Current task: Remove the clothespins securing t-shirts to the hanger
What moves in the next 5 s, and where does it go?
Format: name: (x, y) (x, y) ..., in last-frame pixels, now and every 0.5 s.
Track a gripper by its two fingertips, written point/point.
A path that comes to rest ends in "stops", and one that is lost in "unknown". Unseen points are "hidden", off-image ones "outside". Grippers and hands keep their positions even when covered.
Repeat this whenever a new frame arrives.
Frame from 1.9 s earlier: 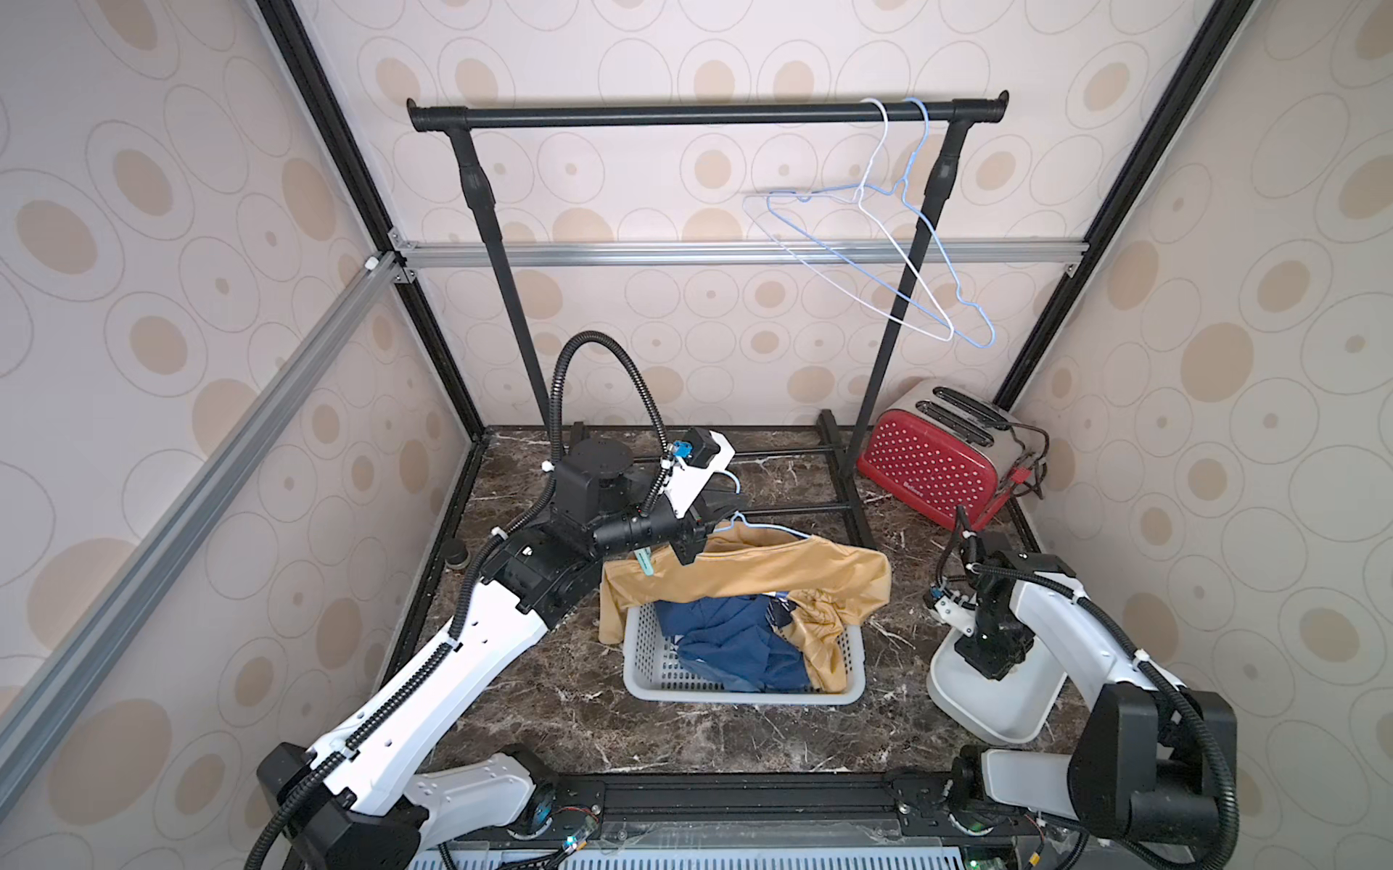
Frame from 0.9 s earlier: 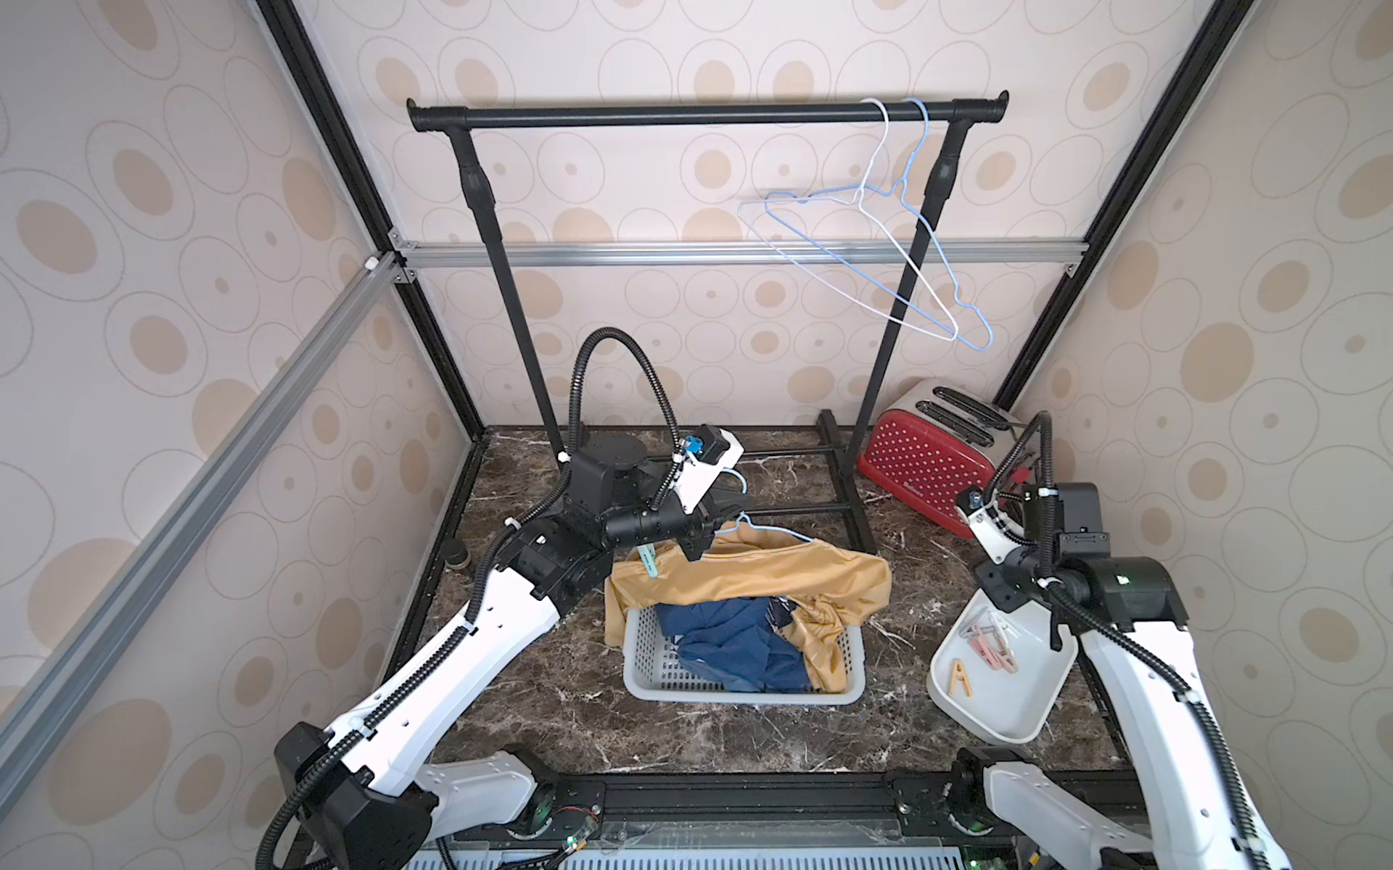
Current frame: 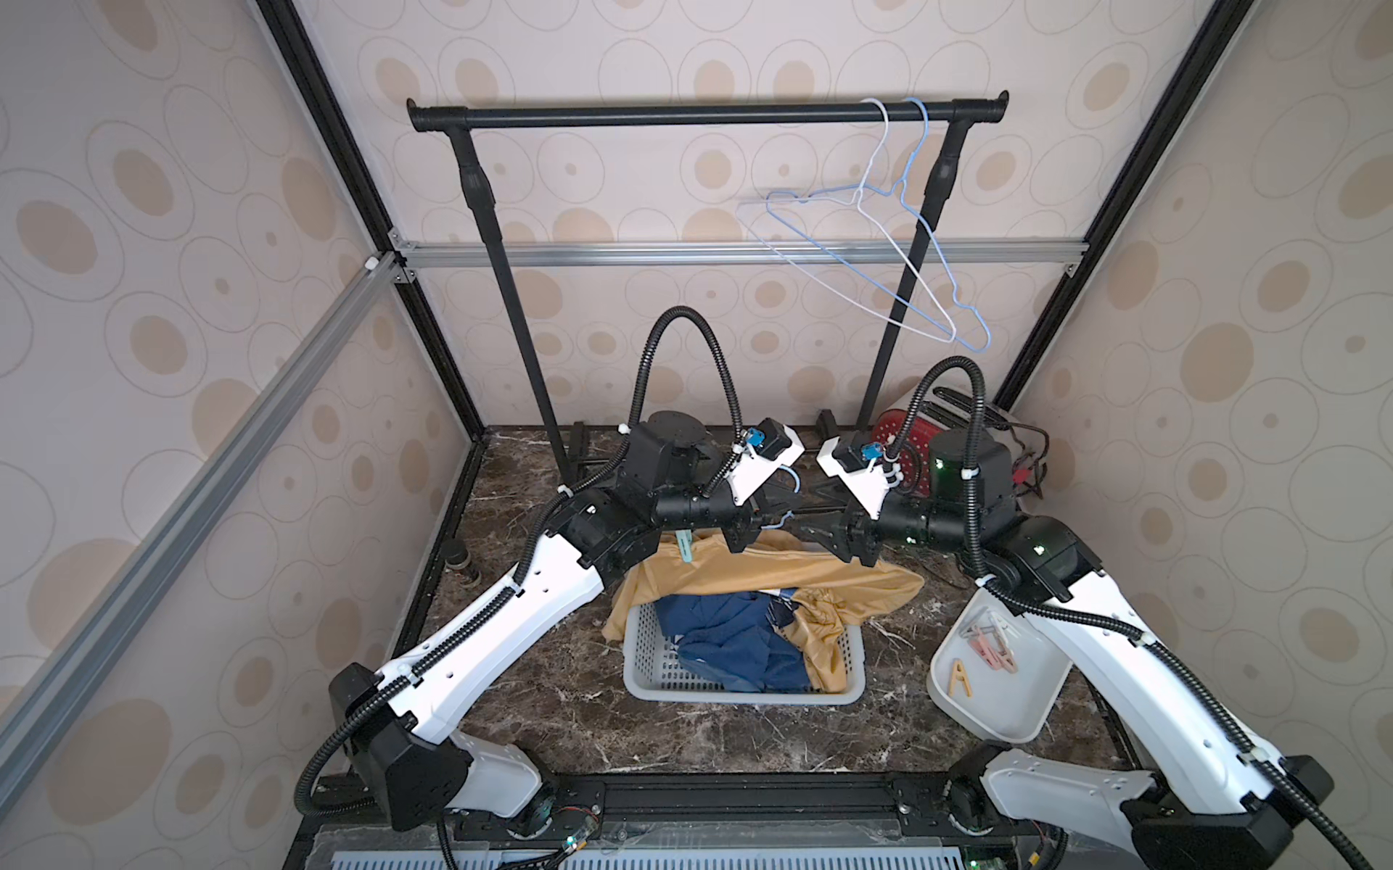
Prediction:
light blue wire hanger: (784, 539) (784, 539) (785, 544) (787, 549) (789, 556) (792, 567) (792, 570) (792, 570) (791, 567) (789, 557) (766, 529)
teal clothespin: (686, 546) (683, 546) (691, 548) (698, 551) (706, 554) (716, 561) (723, 568) (723, 568) (720, 565) hidden (653, 509)
robot's left gripper: (803, 501)/(803, 502) (801, 500)/(802, 501) (794, 490)/(801, 504) (724, 484)/(748, 533) (689, 517)/(707, 585) (705, 525)/(713, 590) (722, 543)/(725, 586) (725, 554)/(727, 579) (725, 561)/(726, 573) (702, 545)/(704, 557) (661, 528)/(667, 542)
robot's right gripper: (795, 521)/(810, 491) (773, 520)/(778, 505) (774, 517)/(774, 515) (784, 507)/(784, 505) (794, 555)/(793, 553) (808, 566)/(807, 564) (810, 572)/(810, 570) (810, 572)/(810, 570) (811, 570)/(811, 568) (805, 565)/(804, 563) (765, 529)/(766, 527)

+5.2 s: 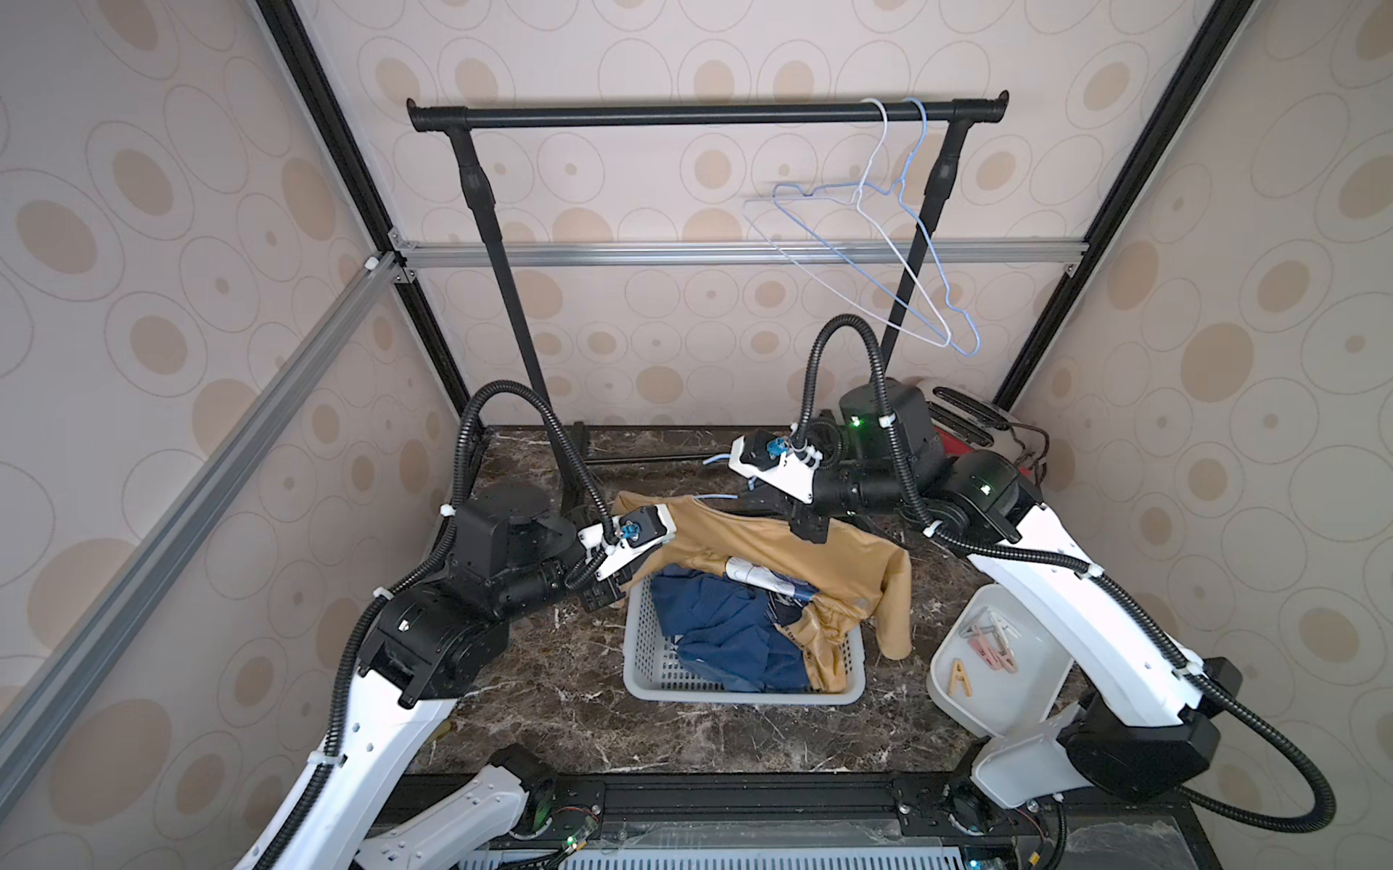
tan t-shirt: (779, 572) (766, 585) (764, 590) stops
light blue wire hanger: (755, 518) (742, 531) (744, 540) (747, 550) (749, 559) stops
teal clothespin: (653, 509) (662, 542) (670, 540) (679, 539) (688, 537) (689, 539) hidden hidden hidden hidden hidden
robot's left gripper: (654, 528)/(661, 543) (651, 536)/(659, 551) (665, 536)/(674, 549) (677, 526)/(688, 536) (690, 526)/(703, 532) (698, 527)/(710, 533) (700, 524)/(713, 530) (691, 515)/(722, 528) (698, 504)/(729, 520) (743, 530)/(771, 550) (742, 525)/(770, 549)
robot's right gripper: (745, 497)/(745, 496) (716, 515)/(716, 514) (737, 539)/(741, 533) (761, 564)/(778, 545) (755, 568)/(770, 531) (710, 551)/(718, 521) (706, 535)/(708, 527) (714, 532)/(716, 525) (783, 537)/(786, 530) (914, 564)/(919, 559) (998, 633)/(1004, 629)

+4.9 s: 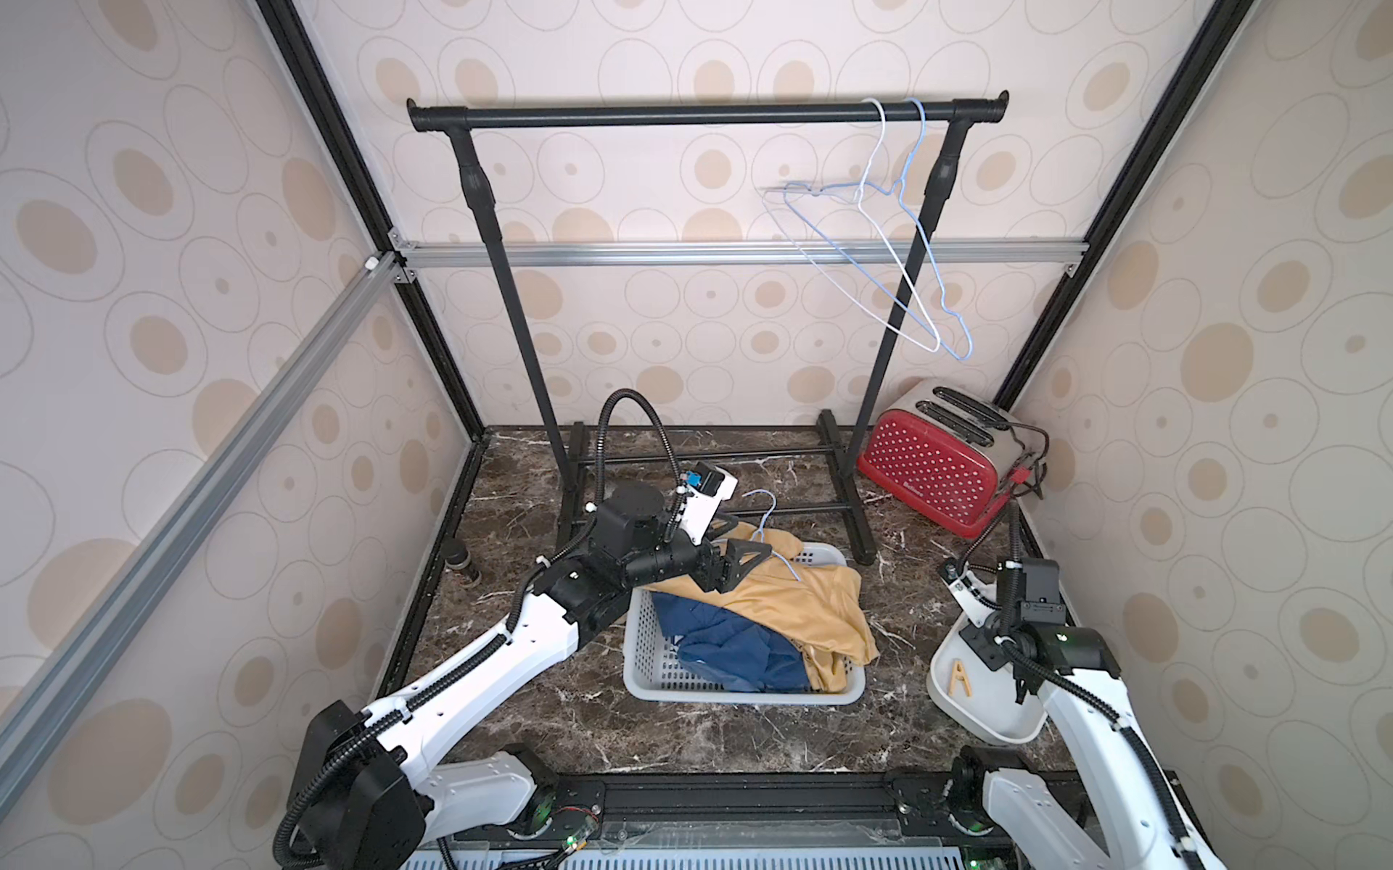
light blue wire hanger: (753, 559) (753, 559) (753, 559) (753, 559) (753, 559) (753, 558) (750, 555) (742, 552) (730, 549) (740, 543) (766, 525)
robot's left gripper: (742, 526)/(770, 549) (743, 529)/(771, 553) (749, 542)/(776, 564) (743, 532)/(772, 557) (706, 534)/(741, 562) (671, 542)/(710, 566) (649, 551)/(690, 573) (644, 552)/(686, 573) (633, 549)/(677, 571) (632, 529)/(677, 557) (641, 486)/(685, 536)
robot's right gripper: (990, 620)/(995, 616) (999, 655)/(1004, 651) (988, 662)/(1003, 651) (1004, 600)/(1030, 588) (884, 571)/(917, 558) (791, 567)/(821, 559) (741, 543)/(767, 541) (732, 527)/(749, 527) (724, 525)/(727, 526) (739, 517)/(739, 517) (794, 487)/(794, 487)

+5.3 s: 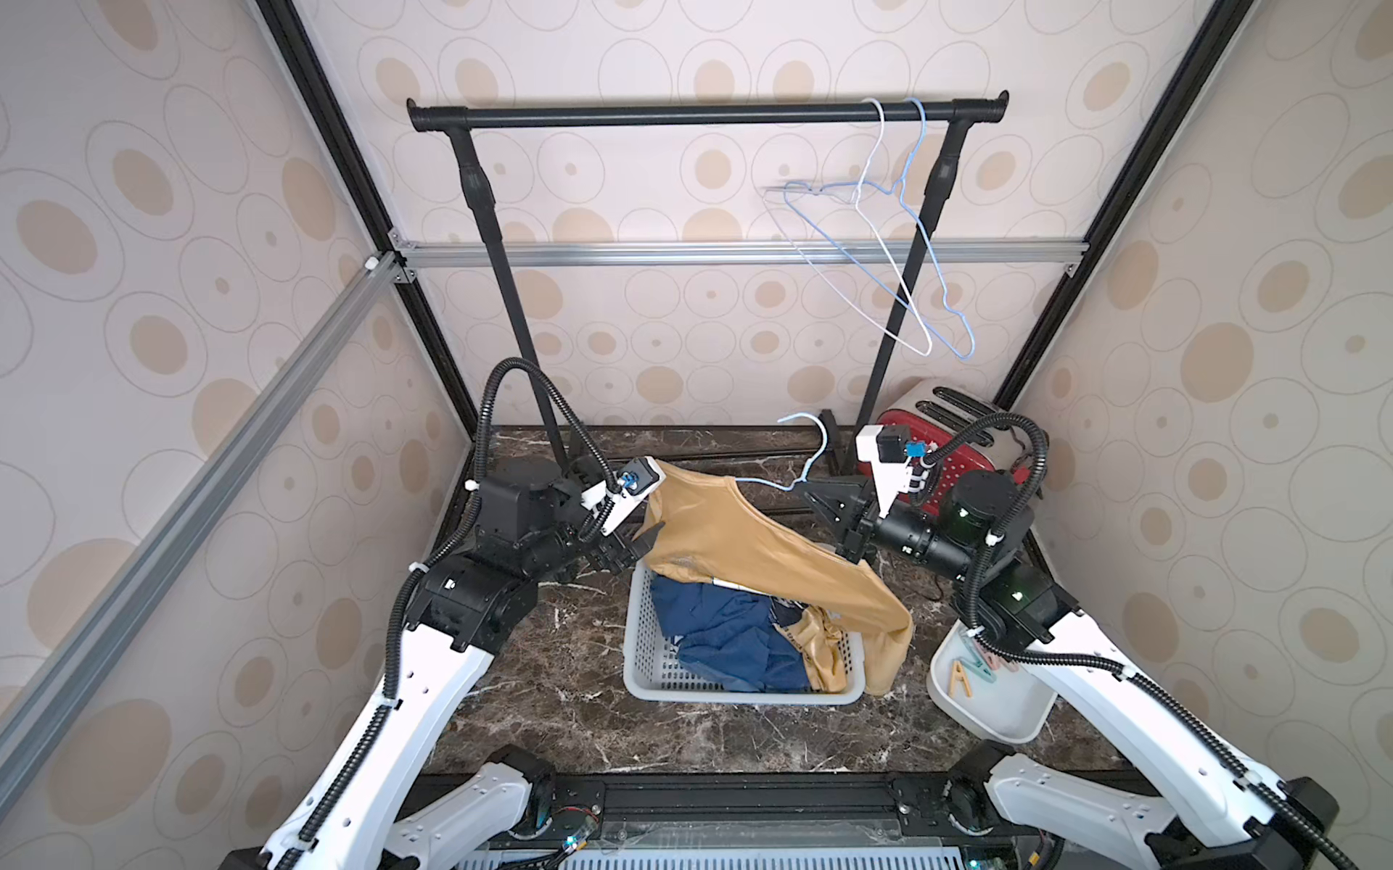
tan t-shirt: (770, 563) (772, 562) (773, 561) (770, 553) (768, 549) (768, 547) (761, 544) (747, 542) (739, 544) stops
light blue wire hanger: (779, 511) (779, 509) (779, 507) (784, 508) (795, 512) (810, 516) (806, 517) (798, 502) (776, 469) (725, 391) (749, 378)
robot's left gripper: (625, 472)/(664, 522) (647, 477)/(671, 519) (657, 476)/(662, 485) (638, 460)/(638, 461) (610, 451)/(610, 451) (604, 453)/(604, 453) (602, 454)/(602, 455) (580, 422)/(580, 422) (563, 433)/(563, 433) (567, 424)/(567, 424) (562, 439)/(562, 439)
robot's right gripper: (799, 484)/(799, 484) (800, 480)/(800, 480) (800, 476)/(800, 476) (806, 479)/(806, 479) (833, 497)/(833, 497) (859, 498)/(859, 498) (865, 496)/(865, 496) (842, 508)/(842, 508) (860, 480)/(860, 480) (774, 394)/(774, 394) (778, 348)/(778, 348)

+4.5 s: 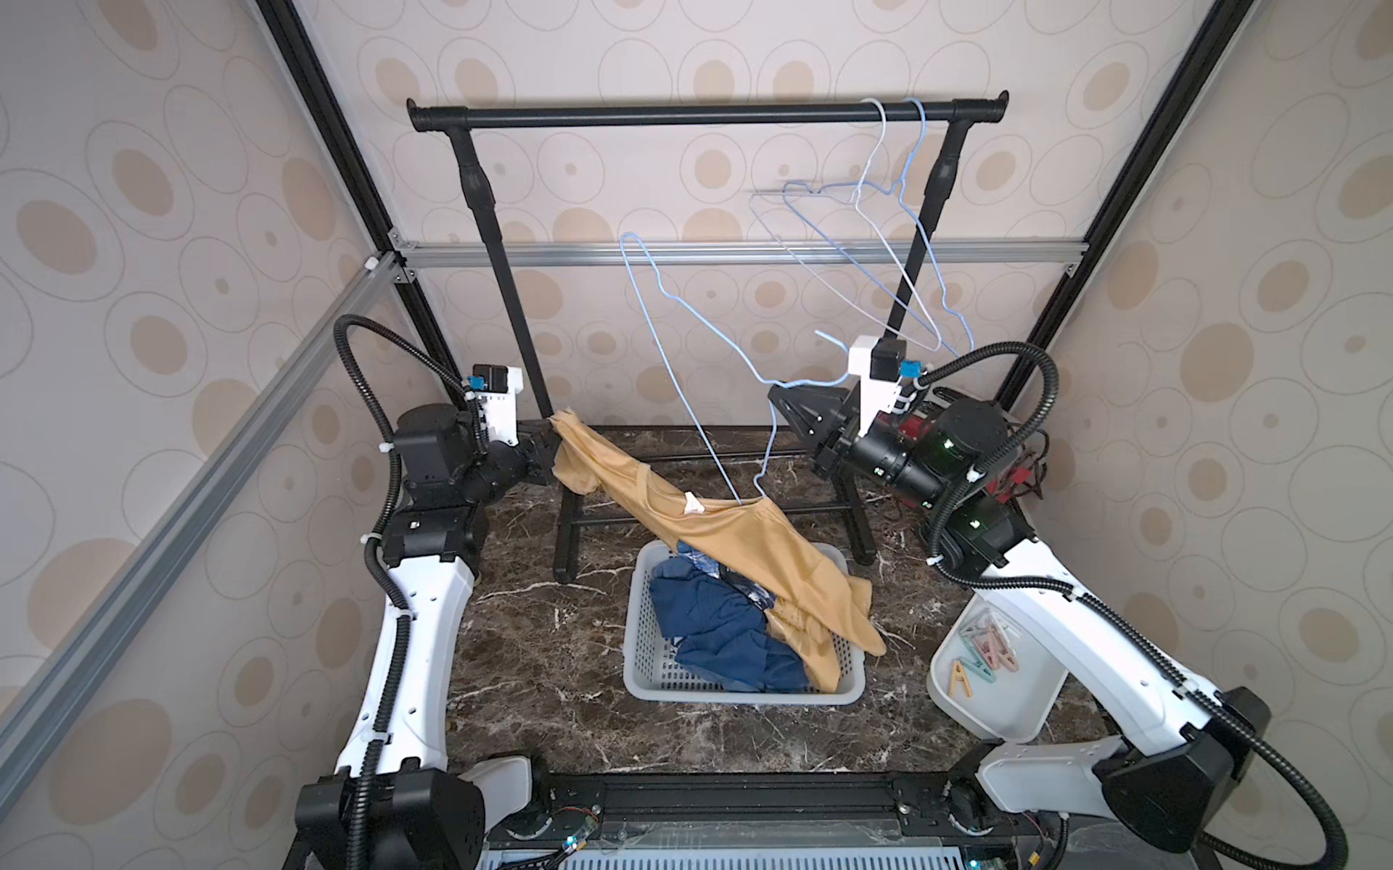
tan t-shirt: (736, 546) (733, 552) (731, 558) (732, 568) (748, 593) (764, 618) (766, 631) (758, 623) (750, 617) stops
light blue wire hanger: (725, 391) (749, 378) (773, 364) (796, 353) (812, 354) (829, 355) (834, 355) (836, 385) (839, 420) (847, 475) (848, 505)
robot's left gripper: (567, 424)/(567, 424) (563, 439)/(563, 439) (526, 421)/(526, 421) (632, 446)/(632, 446) (720, 514)/(720, 514) (798, 573)/(798, 573) (785, 606)/(785, 606) (754, 584)/(787, 611) (699, 546)/(735, 590) (715, 457)/(738, 515) (794, 447)/(798, 484)
robot's right gripper: (774, 394)/(774, 394) (778, 348)/(778, 348) (818, 372)/(818, 372) (842, 367)/(842, 367) (852, 372)/(852, 372) (865, 376)/(865, 376) (872, 375)/(872, 375) (874, 395)/(874, 395) (869, 420)/(869, 420) (866, 464)/(866, 464) (867, 481)/(867, 481)

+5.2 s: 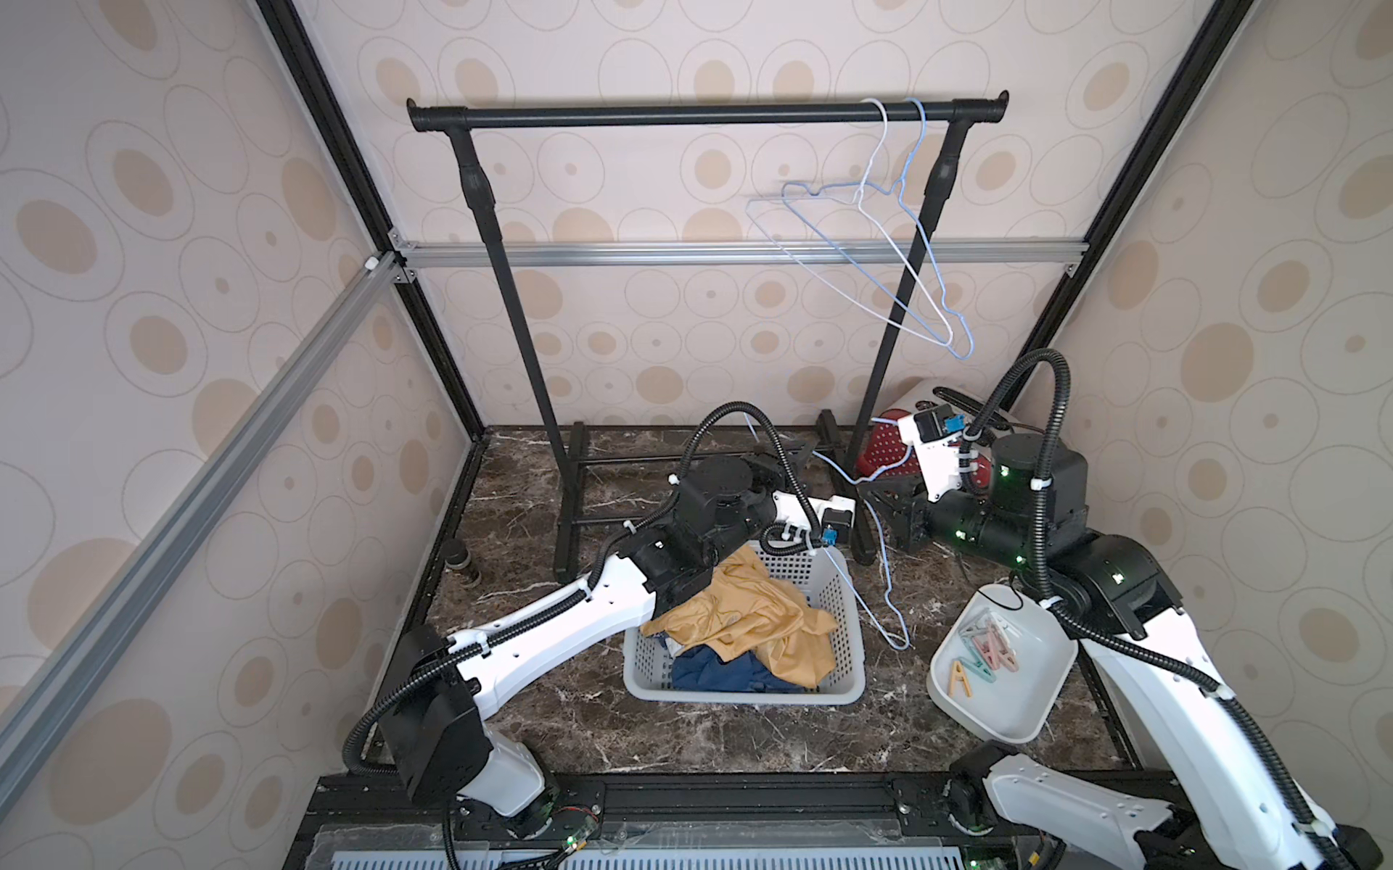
light blue wire hanger: (847, 511) (844, 511) (838, 508) (826, 501) (814, 493) (796, 480) (793, 477) (790, 474) (792, 472) (800, 456) (809, 387)
robot's left gripper: (813, 446)/(816, 483) (828, 451)/(829, 463) (831, 456)/(831, 457) (823, 451)/(823, 452) (777, 424)/(777, 425) (754, 424)/(754, 424) (754, 424)/(754, 425) (755, 425)/(756, 426) (752, 420)/(760, 432) (738, 410)/(763, 447) (710, 425)/(741, 459)
robot's right gripper: (864, 487)/(864, 487) (862, 489)/(862, 489) (859, 491)/(864, 489) (855, 501)/(881, 487) (866, 520)/(892, 505) (869, 547)/(893, 531) (862, 546)/(875, 537) (858, 536)/(864, 532) (859, 532)/(859, 532) (865, 524)/(865, 524) (863, 462)/(863, 462)

